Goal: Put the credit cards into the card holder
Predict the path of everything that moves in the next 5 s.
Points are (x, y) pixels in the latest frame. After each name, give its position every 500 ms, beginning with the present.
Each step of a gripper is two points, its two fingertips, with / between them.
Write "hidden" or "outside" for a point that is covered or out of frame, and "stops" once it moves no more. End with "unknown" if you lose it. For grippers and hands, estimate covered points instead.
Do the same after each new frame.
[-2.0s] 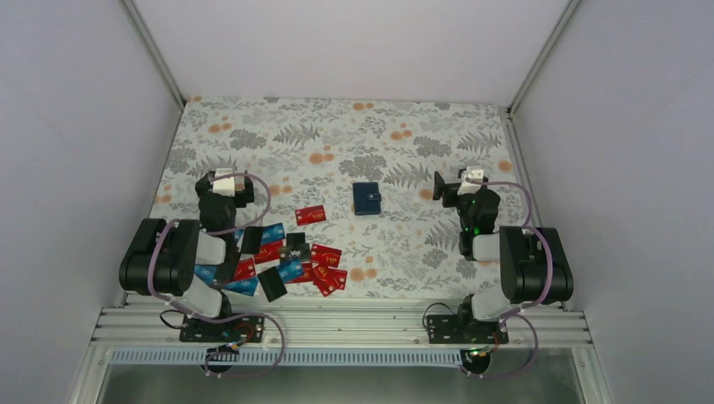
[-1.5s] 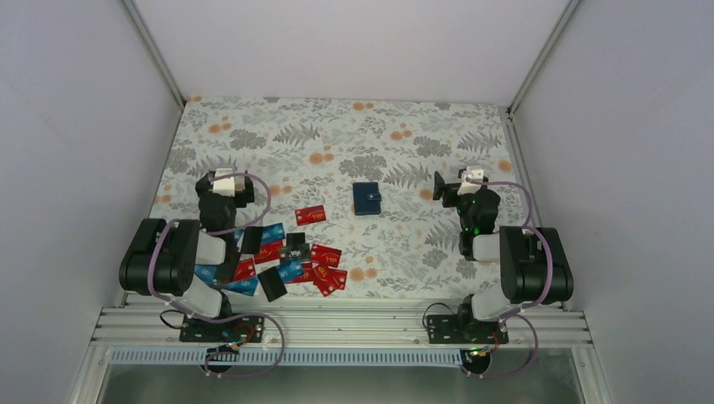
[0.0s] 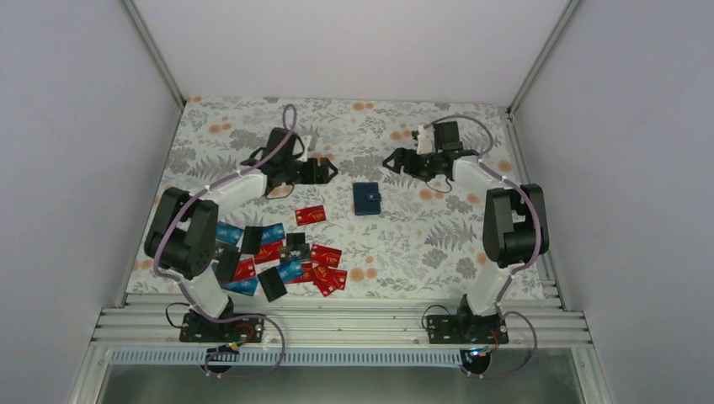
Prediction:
dark blue card holder: (366, 199) (366, 199) (366, 198) (368, 196) (369, 190) (369, 182) (370, 186) (364, 189) (356, 190) (352, 189) (348, 189)
robot's left gripper: (314, 173)/(337, 172) (348, 202)/(365, 201) (354, 201)/(364, 200) (357, 200)/(358, 199) (359, 188)/(360, 188) (358, 182)/(359, 182) (359, 184)/(359, 185) (343, 181)/(351, 187) (327, 182)/(340, 198) (333, 191)/(341, 207) (345, 198)/(346, 199)
robot's right gripper: (384, 163)/(404, 170) (374, 190)/(390, 195) (374, 198)/(383, 202) (378, 203)/(379, 203) (370, 199)/(387, 205) (370, 183)/(379, 182) (374, 176)/(376, 174) (367, 181)/(367, 180) (356, 185)/(356, 184) (353, 191)/(352, 189) (350, 188)/(350, 185)

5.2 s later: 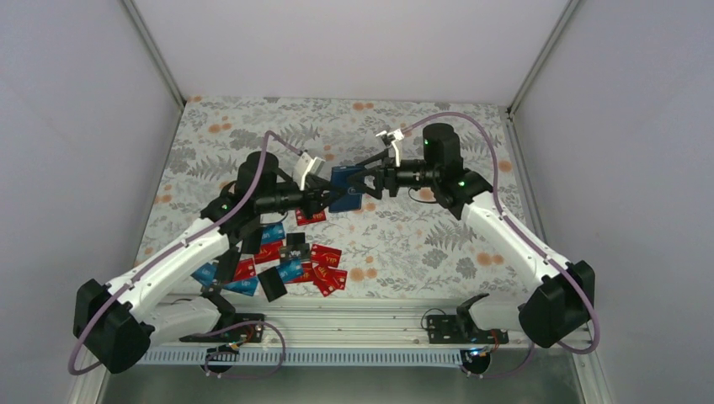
dark blue card holder: (346, 189) (344, 187) (342, 185) (336, 188) (334, 193) (336, 187) (340, 180) (343, 184) (345, 187) (350, 194) (357, 208)
robot's left gripper: (342, 190)/(344, 191) (337, 182)/(339, 183) (339, 185)/(341, 186) (335, 188)/(337, 189) (332, 194)/(334, 195) (341, 180)/(343, 181) (335, 181)/(338, 182) (340, 186)/(342, 187) (344, 188)/(346, 188) (346, 193)/(349, 193) (355, 215)/(358, 215)
robot's right gripper: (347, 180)/(356, 167) (353, 172)/(370, 175) (342, 180)/(359, 185) (340, 185)/(357, 189) (339, 191)/(357, 195) (374, 213)/(395, 216) (366, 196)/(386, 194) (353, 192)/(365, 189) (355, 189)/(362, 187) (363, 191)/(364, 190) (375, 218)/(376, 218)

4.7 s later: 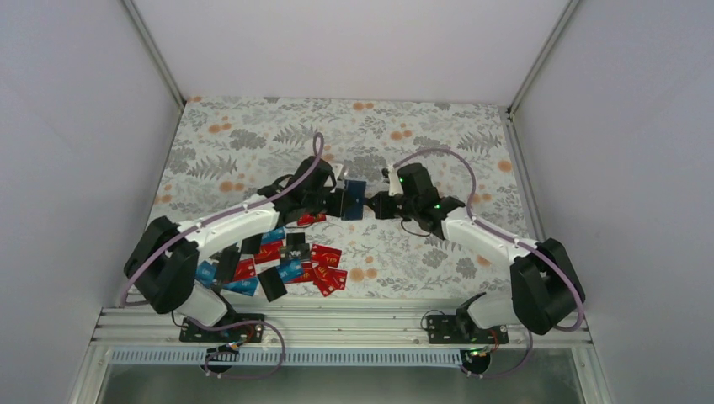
dark blue card holder: (354, 200) (360, 216) (360, 221) (358, 220) (359, 219) (360, 218) (361, 217) (363, 215) stops
robot's left gripper: (350, 201)/(352, 202) (352, 215)/(360, 216) (329, 203)/(360, 211) (340, 204)/(369, 218) (340, 210)/(365, 222) (338, 207)/(352, 213) (344, 208)/(344, 208) (347, 210)/(347, 210) (343, 215)/(349, 215) (335, 211)/(353, 212) (306, 247)/(326, 249)
robot's right gripper: (369, 202)/(370, 202) (379, 221)/(381, 221) (378, 225)/(379, 226) (376, 221)/(377, 221) (376, 220)/(378, 221) (379, 220)/(381, 220) (389, 219)/(390, 220) (398, 212)/(401, 213) (404, 193)/(416, 197) (395, 194)/(409, 197) (352, 245)/(365, 241)

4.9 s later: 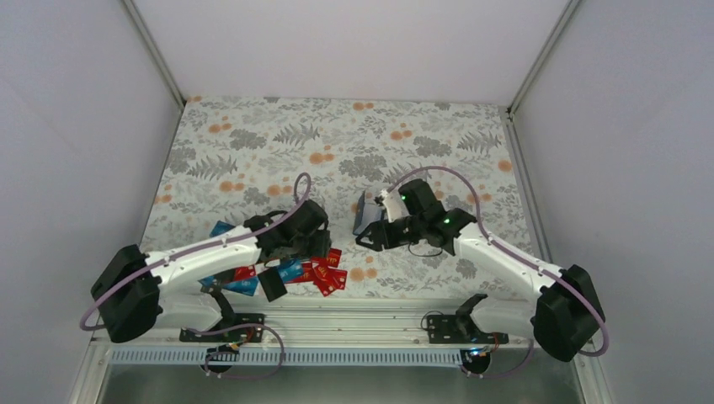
black credit card: (271, 283) hidden hidden hidden hidden hidden hidden (317, 217) (332, 208) (338, 208) (340, 208)
robot's left gripper: (310, 242)/(329, 244) (267, 282)/(297, 275) (254, 306)/(286, 292) (262, 302)/(289, 287) (272, 299)/(288, 289) (268, 296)/(284, 287) (275, 279)/(290, 272) (302, 241)/(317, 238) (324, 226)/(338, 226) (331, 225)/(343, 226) (333, 227)/(345, 227)
robot's right gripper: (357, 241)/(369, 238) (328, 247)/(340, 242) (326, 250)/(337, 245) (325, 252)/(336, 246) (325, 254)/(335, 249) (325, 254)/(335, 249) (331, 241)/(341, 238) (340, 219)/(346, 218) stops

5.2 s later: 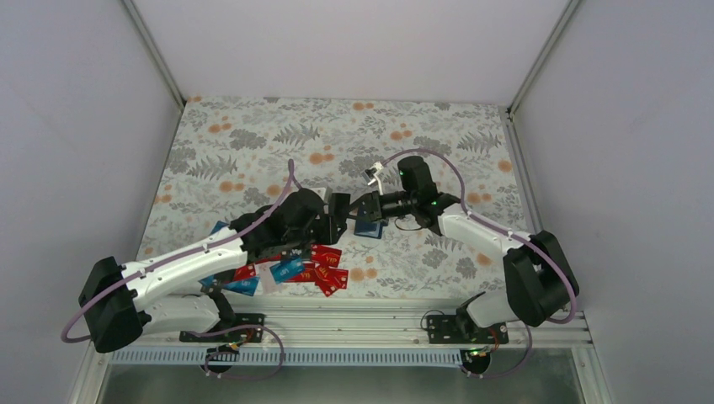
black credit card: (340, 209) (342, 209) (345, 207) (354, 196) (355, 190) (351, 191) (348, 188) (341, 191) (334, 200) (338, 204) (345, 208)
robot's left gripper: (334, 226)/(345, 227) (336, 226)/(347, 226) (325, 222)/(355, 226) (321, 185)/(336, 191) (332, 188)/(338, 196) (339, 189)/(342, 195) (344, 193)/(344, 193) (333, 192)/(333, 192) (333, 200)/(333, 200) (338, 206)/(338, 206) (344, 210)/(344, 210)
robot's right gripper: (342, 213)/(344, 213) (342, 212)/(343, 213) (353, 210)/(353, 210) (360, 199)/(360, 198) (360, 194)/(360, 193) (357, 196)/(357, 195) (356, 195)/(356, 195) (366, 199)/(377, 198) (380, 227)/(386, 227) (379, 235)/(384, 235) (366, 218)/(372, 219)

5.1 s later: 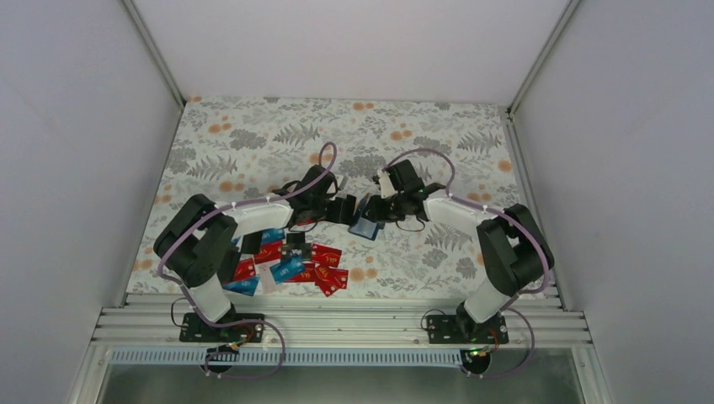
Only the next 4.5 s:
black credit card: (347, 210) (335, 219) (319, 210) (323, 213) (326, 217) (330, 206) (359, 187) (367, 190) (358, 200) (352, 209)
robot's left gripper: (346, 211)/(346, 211) (345, 220)/(345, 220) (318, 209)/(318, 209) (330, 210)/(330, 210) (326, 217)/(326, 217) (328, 211)/(328, 211) (360, 175)/(360, 175) (369, 194)/(369, 194) (356, 203)/(356, 203) (352, 211)/(352, 211)
robot's right gripper: (362, 214)/(368, 215) (353, 213)/(358, 213) (349, 215)/(354, 214) (349, 215)/(354, 215) (347, 211)/(356, 211) (364, 221)/(375, 222) (367, 227)/(378, 229) stops

